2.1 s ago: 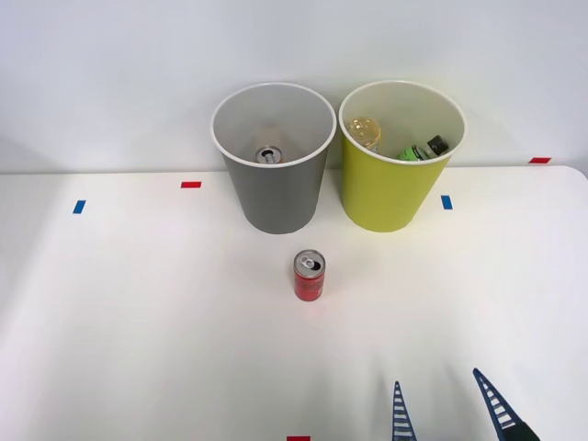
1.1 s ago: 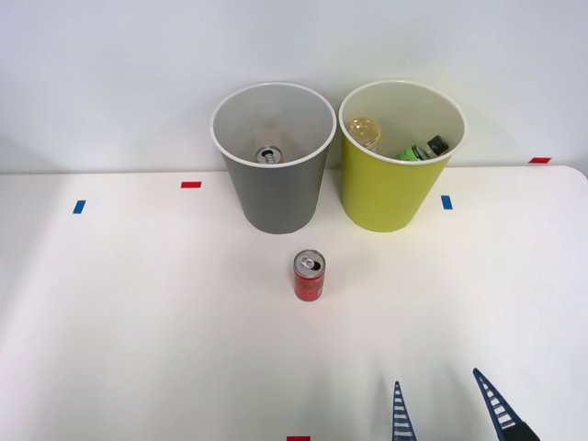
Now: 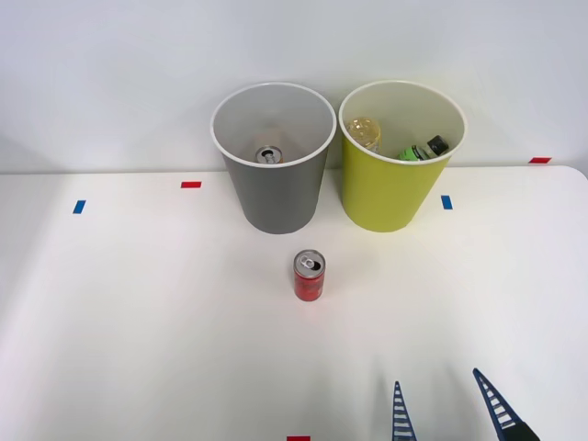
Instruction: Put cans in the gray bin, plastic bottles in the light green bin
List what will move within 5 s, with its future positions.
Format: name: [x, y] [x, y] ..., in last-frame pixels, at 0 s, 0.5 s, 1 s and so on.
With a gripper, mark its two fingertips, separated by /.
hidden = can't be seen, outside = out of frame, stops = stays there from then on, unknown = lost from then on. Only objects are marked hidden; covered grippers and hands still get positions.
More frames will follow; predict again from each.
robot's right gripper: [401, 385]/[473, 374] [401, 385]/[473, 374] [401, 385]/[473, 374] [401, 385]/[473, 374] [401, 385]/[473, 374] [393, 391]/[463, 376] [353, 358]/[412, 335] [334, 332]/[390, 308] [307, 298]/[361, 275] [291, 286]/[343, 264] [282, 278]/[333, 255]

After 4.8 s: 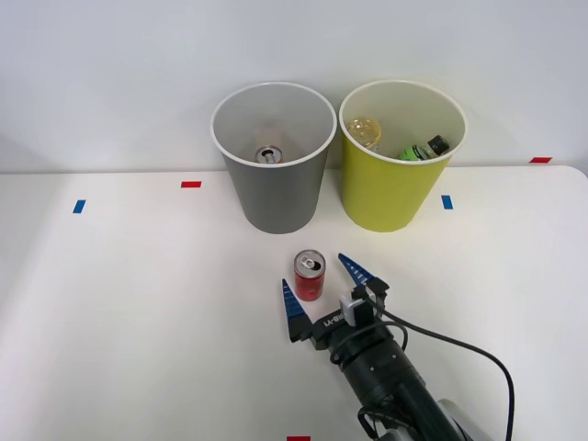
red soda can: [310, 275] [310, 275] [310, 273] [310, 265] [318, 249] [307, 190] [297, 132] [285, 80] [270, 58] [263, 61] [260, 60]
robot's right gripper: [287, 281]/[338, 258] [276, 272]/[327, 251] [294, 262]/[309, 255] [301, 251]/[303, 250] [307, 234]/[309, 233] [300, 188]/[302, 187] [292, 116]/[294, 115] [271, 54]/[274, 53] [256, 37]/[259, 36] [250, 41]/[252, 40] [239, 45]/[259, 39]

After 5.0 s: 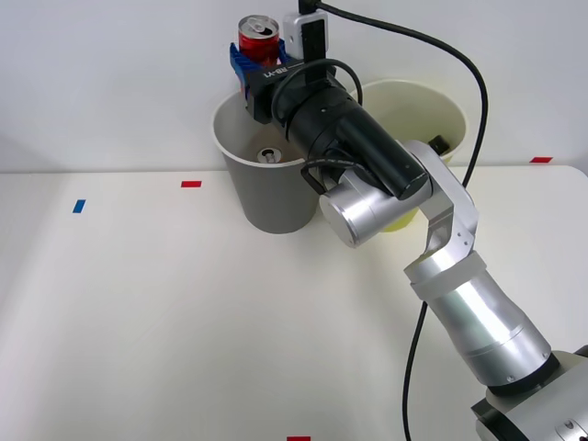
red soda can: [260, 60] [256, 149] hidden hidden hidden hidden hidden hidden hidden hidden hidden
orange soda can: [271, 171] [280, 176] [298, 173] [283, 170] [283, 178] [284, 172] stops
robot's right gripper: [239, 45]/[259, 39] [214, 60]/[278, 37] [270, 121]/[333, 87] [349, 205]/[417, 176] [409, 278]/[479, 261] [425, 305]/[496, 296] [420, 313]/[489, 309] [394, 344]/[462, 329] [384, 358]/[451, 343] [412, 352]/[483, 349] [415, 354]/[487, 353]

